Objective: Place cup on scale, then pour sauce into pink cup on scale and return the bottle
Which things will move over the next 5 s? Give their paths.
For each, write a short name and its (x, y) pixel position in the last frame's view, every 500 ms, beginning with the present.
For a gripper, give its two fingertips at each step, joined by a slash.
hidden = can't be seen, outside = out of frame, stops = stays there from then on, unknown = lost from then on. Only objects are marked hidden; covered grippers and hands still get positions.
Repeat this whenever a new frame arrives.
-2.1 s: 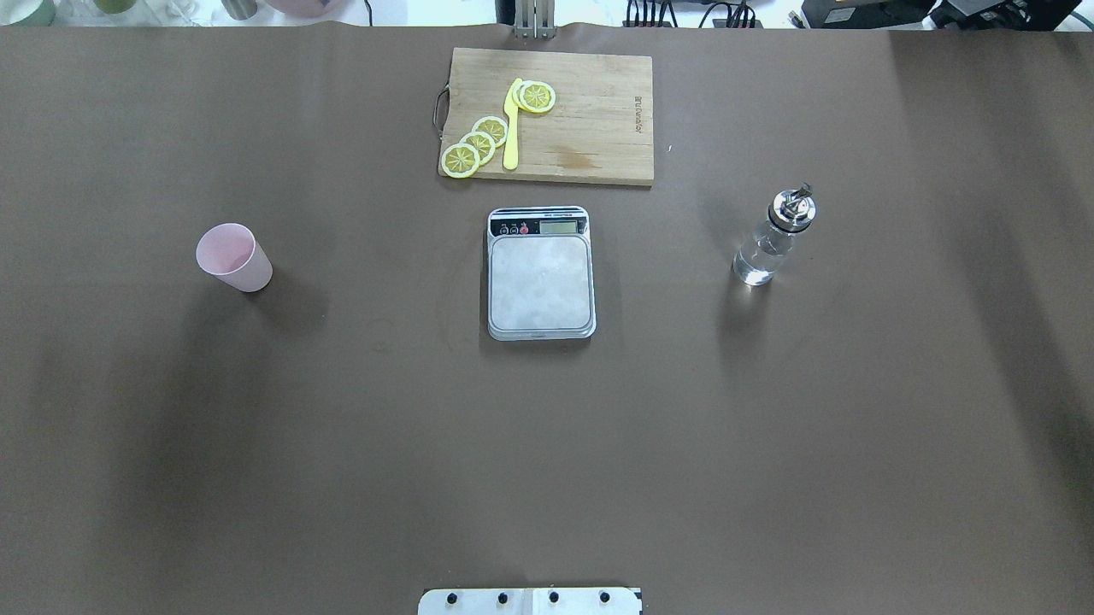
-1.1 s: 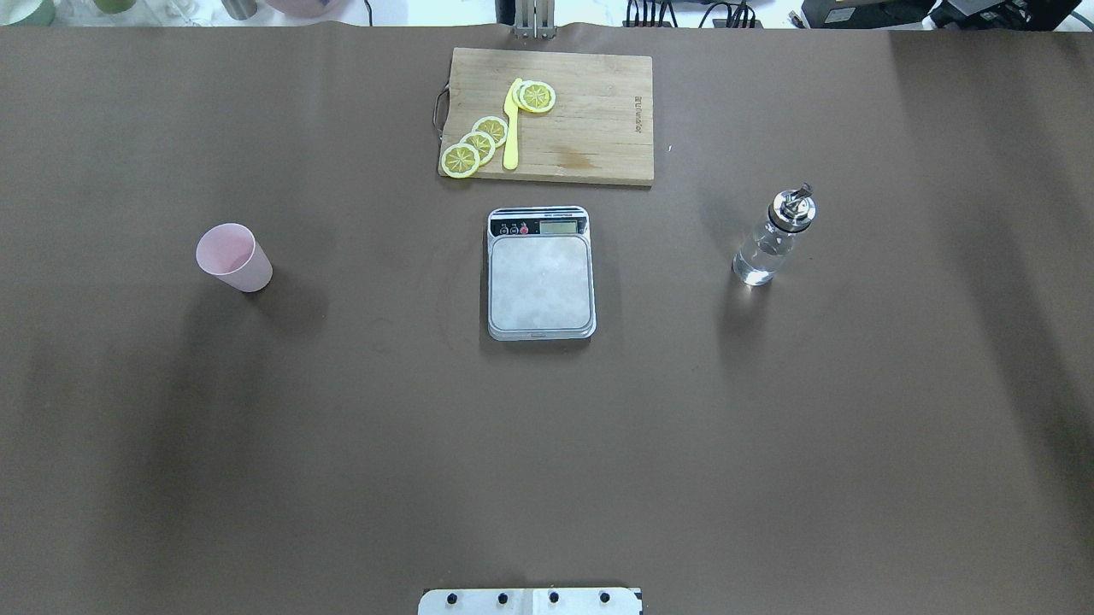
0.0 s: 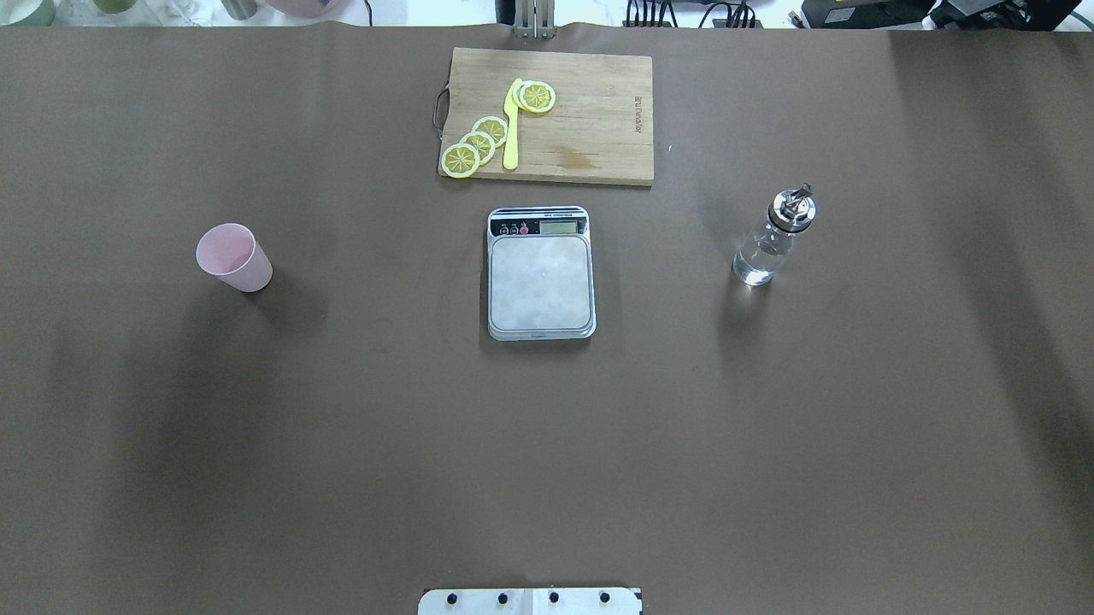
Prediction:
pink plastic cup: (234, 258) (234, 258) (234, 258) (234, 258) (234, 258) (234, 258) (234, 258) (234, 258) (233, 257) (230, 217) (332, 166)
robot's left gripper: outside outside (23, 171)/(95, 168) (137, 198)/(204, 188) (157, 212)/(221, 203) (159, 222)/(217, 215) (165, 243)/(221, 237) (176, 254)/(223, 249) (198, 258)/(208, 257) (182, 218)/(184, 217) (292, 172)/(294, 171)

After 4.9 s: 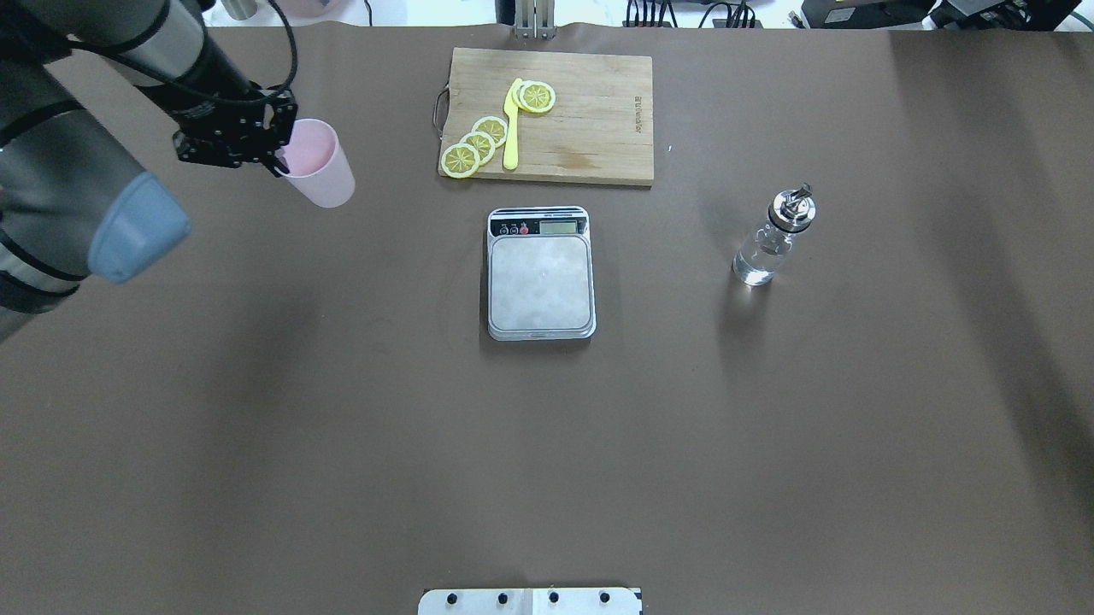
pink plastic cup: (316, 164) (462, 178) (531, 198) (545, 244) (546, 264) (546, 271) stops
robot's left gripper: (275, 172)/(277, 171) (425, 190)/(427, 189) (507, 199)/(509, 198) (515, 252)/(516, 251) (513, 277)/(514, 277) (514, 276)/(525, 271) (454, 239)/(510, 211) (357, 192)/(425, 163) (322, 193)/(391, 165) (316, 195)/(385, 169) (312, 197)/(381, 171)
robot's right gripper: outside outside outside outside (1083, 167)/outside (1073, 162)/outside (1056, 154)/outside (979, 168)/(1051, 158) (889, 228)/(959, 217) (849, 298)/(918, 281) (804, 295)/(872, 277)

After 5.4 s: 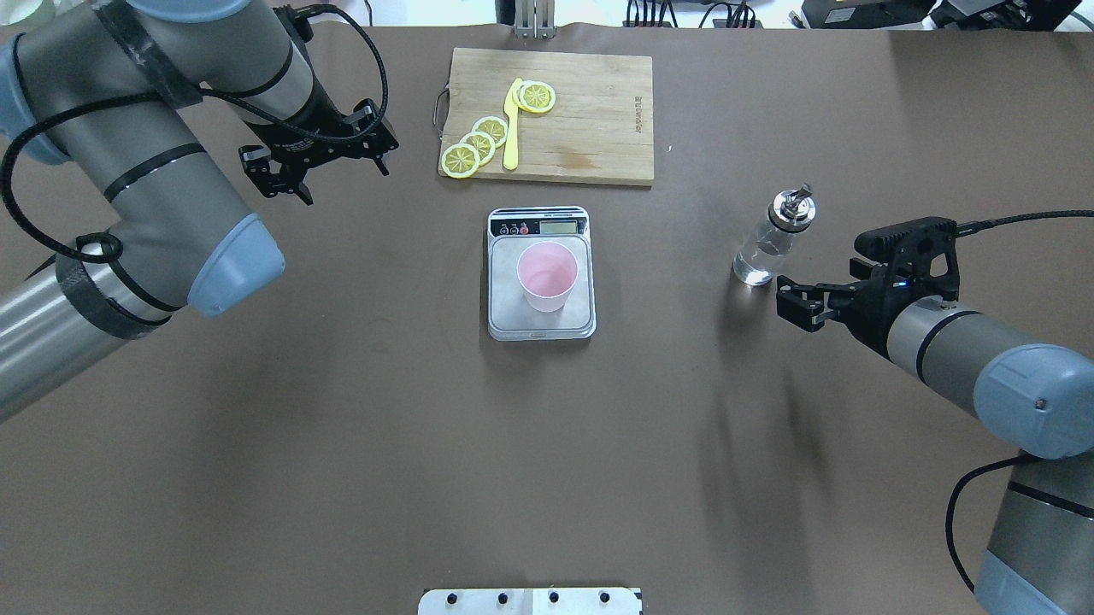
clear glass bottle with metal spout: (773, 237) (773, 237) (773, 237) (773, 237) (773, 237) (773, 237) (772, 233) (769, 216) (752, 178) (709, 180) (699, 195)
robot's left gripper: (312, 196)/(380, 171) (312, 196)/(381, 171) (310, 198)/(377, 173) (309, 200)/(376, 175) (310, 200)/(377, 175) (310, 199)/(377, 175) (311, 199)/(377, 174) (310, 198)/(377, 173) (293, 180)/(361, 156) (234, 143)/(304, 123) (217, 143)/(287, 123)
robot's right gripper: (780, 283)/(847, 266) (769, 285)/(836, 267) (752, 282)/(815, 265) (742, 276)/(803, 257) (744, 262)/(805, 240) (738, 251)/(799, 231) (741, 245)/(796, 228) (747, 230)/(790, 216) (735, 186)/(782, 167) (695, 185)/(739, 158) (687, 219)/(719, 187)

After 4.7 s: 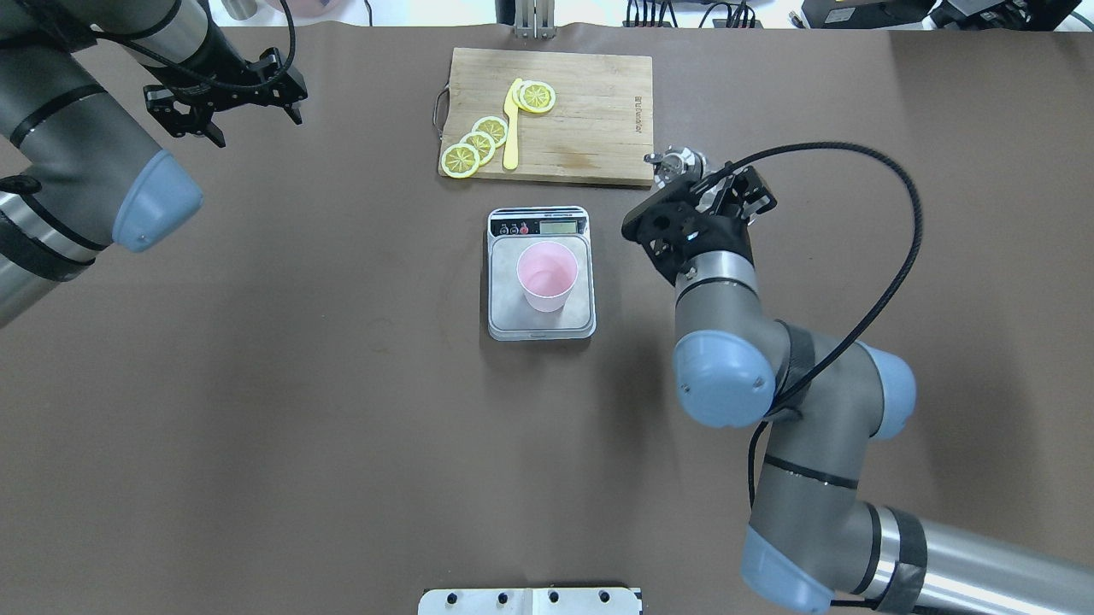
clear glass bottle with metal spout: (692, 186) (702, 200) (697, 206) (683, 208) (669, 207) (670, 202) (667, 202) (662, 209) (662, 205) (743, 179) (824, 171)
robot's left gripper: (225, 140)/(295, 120) (211, 146)/(281, 126) (200, 146)/(269, 128) (194, 143)/(264, 125) (192, 143)/(261, 125) (192, 143)/(260, 126) (192, 144)/(260, 127) (193, 144)/(261, 126) (195, 142)/(263, 124) (199, 136)/(267, 117) (203, 131)/(272, 112)
robot's right gripper: (686, 200)/(727, 170) (689, 220)/(716, 187) (696, 218)/(715, 185) (687, 220)/(701, 187) (661, 219)/(671, 188) (663, 213)/(669, 184) (662, 208)/(667, 181) (654, 215)/(669, 186) (649, 220)/(682, 192) (732, 187)/(779, 159) (809, 184)/(859, 169)

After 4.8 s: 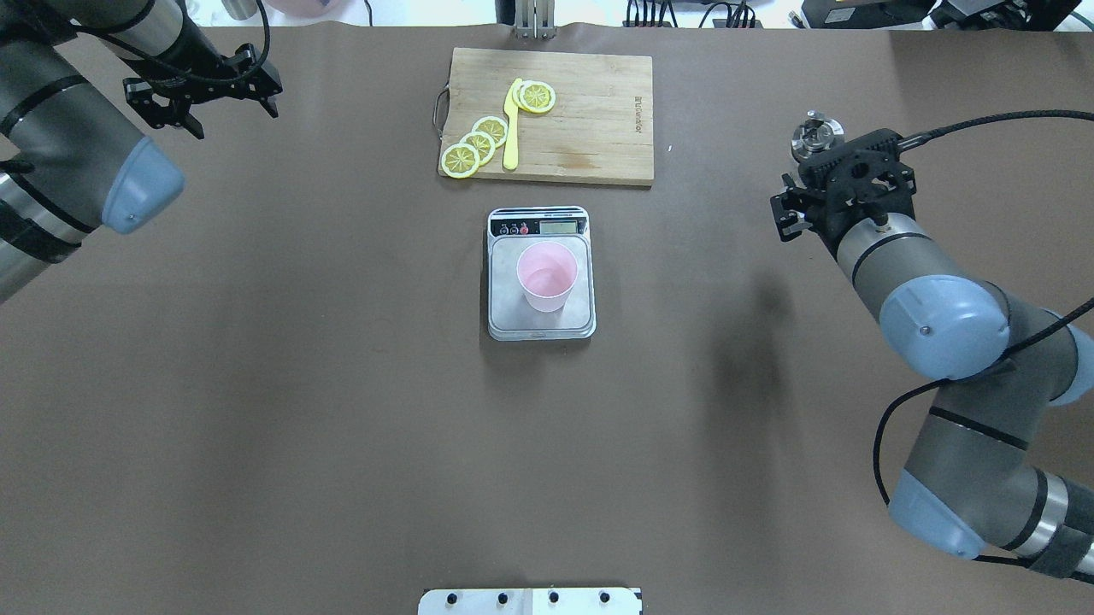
clear glass bottle with metal spout: (805, 167) (846, 177) (848, 180) (846, 189) (842, 194) (839, 200) (838, 202) (839, 208) stops
robot's right gripper: (787, 180)/(838, 160) (819, 187)/(866, 178) (821, 182)/(866, 176) (820, 192)/(863, 186) (815, 196)/(859, 189) (813, 201)/(856, 194) (812, 203)/(855, 196) (807, 207)/(858, 197) (813, 211)/(875, 200) (835, 243)/(898, 229) (890, 202)/(957, 197)

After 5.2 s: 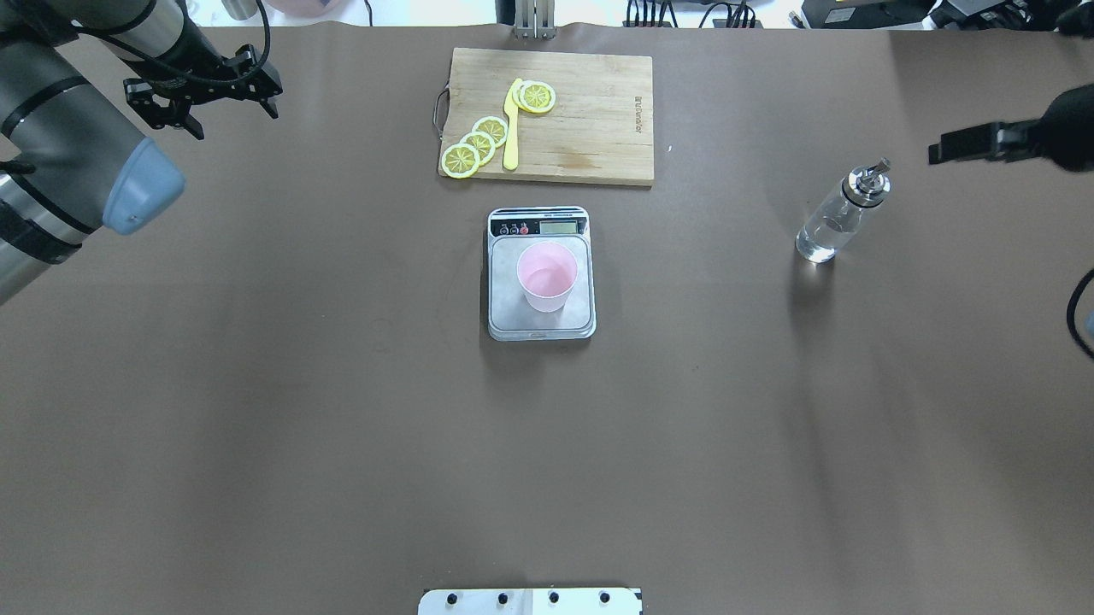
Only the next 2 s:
robot's left gripper: (203, 132)/(271, 114) (163, 108)/(234, 95) outside/(10, 54) outside outside
robot's right gripper: (930, 157)/(1002, 153) (1034, 114)/outside outside outside outside

